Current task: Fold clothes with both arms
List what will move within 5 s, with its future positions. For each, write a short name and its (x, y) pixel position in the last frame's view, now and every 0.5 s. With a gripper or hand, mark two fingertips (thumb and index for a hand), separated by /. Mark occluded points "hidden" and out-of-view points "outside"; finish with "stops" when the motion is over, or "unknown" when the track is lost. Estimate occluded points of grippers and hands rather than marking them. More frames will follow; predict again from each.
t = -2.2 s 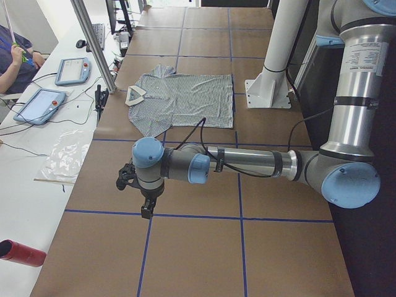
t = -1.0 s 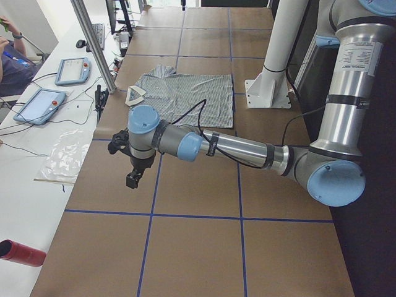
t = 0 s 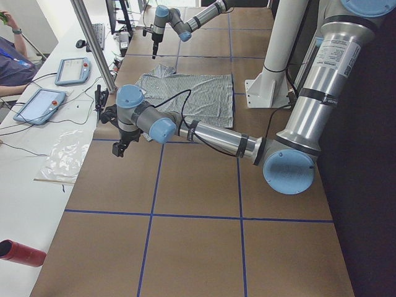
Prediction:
hand on the right: (4, 16)/(1, 12) (3, 21)/(1, 17) (3, 26)/(1, 22) (4, 23)/(1, 19) (5, 17)/(1, 12) (5, 20)/(1, 16) (5, 24)/(1, 19) stops
robot's right gripper: (154, 64)/(155, 57) (158, 68)/(159, 61) (161, 69)/(162, 63) (162, 69)/(162, 65) (160, 67)/(160, 67) (160, 67)/(159, 66) (159, 66)/(159, 62) (160, 67)/(160, 63) (160, 67)/(160, 65) (160, 66)/(160, 66) (159, 64)/(159, 64)

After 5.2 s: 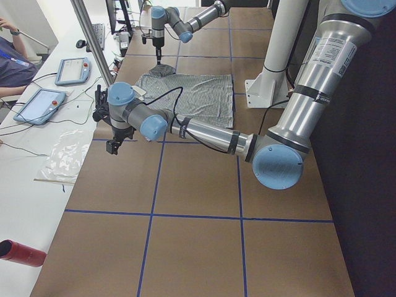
robot's left gripper: (116, 153)/(130, 139) (116, 155)/(130, 141) (115, 153)/(129, 140) (123, 135)/(134, 122) (138, 129)/(144, 115) (149, 134)/(151, 122) (148, 142)/(149, 130) (149, 142)/(151, 131) (150, 144)/(151, 133) (149, 140)/(150, 134) (149, 134)/(149, 134)
robot's right gripper: (159, 66)/(159, 66) (153, 77)/(153, 77) (151, 82)/(151, 80) (153, 80)/(153, 73) (159, 61)/(159, 56) (163, 52)/(164, 47) stops

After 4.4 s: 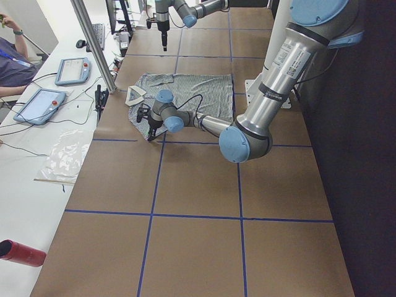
robot's left gripper: (149, 141)/(151, 134) (149, 135)/(149, 135) (149, 115)/(149, 115) (150, 107)/(150, 106) (151, 104)/(150, 96) (158, 108)/(158, 96) (165, 110)/(167, 98) (167, 111)/(171, 99) stops
robot's right gripper: (166, 52)/(166, 46) (166, 53)/(167, 47) (167, 53)/(167, 47) (167, 53)/(167, 47) (167, 52)/(168, 46) (177, 54)/(178, 48) (202, 62)/(204, 56) (222, 73)/(224, 67) (229, 78)/(231, 70) stops

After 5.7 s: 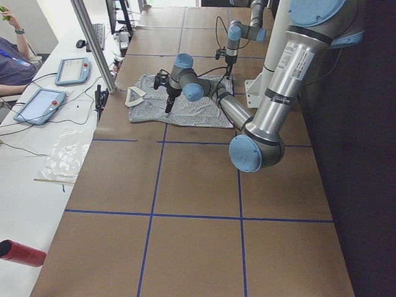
striped polo shirt: (181, 100) (182, 99) (182, 99) (182, 99) (182, 99) (182, 99) (181, 98) (184, 97) (189, 94) (195, 92) (193, 91)
robot's left gripper: (167, 113)/(170, 100) (167, 113)/(170, 100) (183, 120)/(182, 107) (218, 125)/(212, 113) (235, 128)/(227, 118) (233, 128)/(230, 123) (231, 125)/(231, 124) (233, 117)/(232, 117) (240, 107)/(240, 107) (249, 98)/(248, 98) (231, 86)/(231, 85)
robot's right gripper: (228, 80)/(229, 77) (227, 78)/(227, 77) (225, 74)/(225, 73) (224, 72)/(224, 72) (223, 72)/(223, 71) (223, 71)/(223, 71) (222, 70)/(222, 70) (224, 66)/(224, 66) (239, 60)/(239, 60) (243, 58)/(243, 58) (217, 53)/(217, 53)

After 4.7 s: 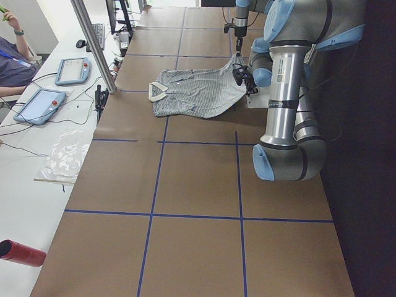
striped polo shirt: (197, 91) (190, 92) (183, 92) (179, 92) stops
hand on the right: (6, 16)/(3, 13) (6, 18)/(3, 14) (5, 19)/(2, 16) (5, 19)/(2, 15) (7, 19)/(5, 15) (10, 20)/(12, 16) (15, 23)/(20, 20) (19, 25)/(26, 25) (18, 26)/(25, 24) (17, 27)/(24, 23) (13, 28)/(19, 25)
robot's left gripper: (245, 92)/(244, 92) (214, 85)/(214, 85) (184, 97)/(184, 97) (163, 106)/(163, 106) (157, 114)/(157, 114) (156, 110)/(156, 110) (158, 111)/(157, 103) (160, 107)/(158, 93) (161, 103)/(159, 89) stops
robot's right gripper: (234, 56)/(234, 56) (199, 54)/(199, 54) (175, 58)/(175, 58) (164, 65)/(164, 64) (162, 64)/(162, 64) (162, 64)/(162, 64) (162, 65)/(163, 62) (176, 64)/(177, 58) (189, 70)/(190, 64) (194, 73)/(194, 67) (196, 74)/(197, 70)

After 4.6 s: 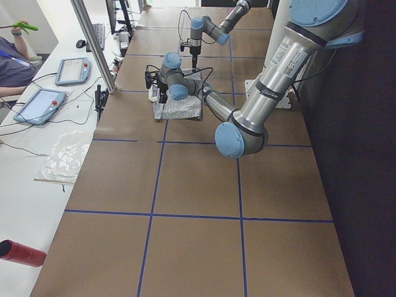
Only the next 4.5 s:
striped polo shirt: (177, 93) (178, 92) (180, 91) (185, 88) (207, 80) (208, 80) (207, 80) (206, 80) stops
hand on the right: (17, 27)/(24, 23) (12, 28)/(18, 25) (8, 28)/(13, 27) (4, 28)/(8, 29) (3, 28)/(7, 27) (3, 27)/(6, 26) (2, 25)/(3, 23) (2, 23)/(1, 19) outside outside
robot's left gripper: (161, 103)/(159, 89) (161, 102)/(159, 89) (161, 102)/(159, 88) (162, 98)/(160, 84) (164, 93)/(162, 79) (186, 94)/(182, 81) (214, 101)/(207, 91) (219, 107)/(212, 99) (217, 107)/(213, 102) (213, 104)/(213, 104)
robot's right gripper: (194, 74)/(195, 68) (196, 74)/(197, 71) (200, 70)/(200, 70) (220, 63)/(220, 62) (238, 61)/(238, 60) (231, 61)/(232, 57) (215, 54)/(217, 49) (210, 52)/(213, 47) stops

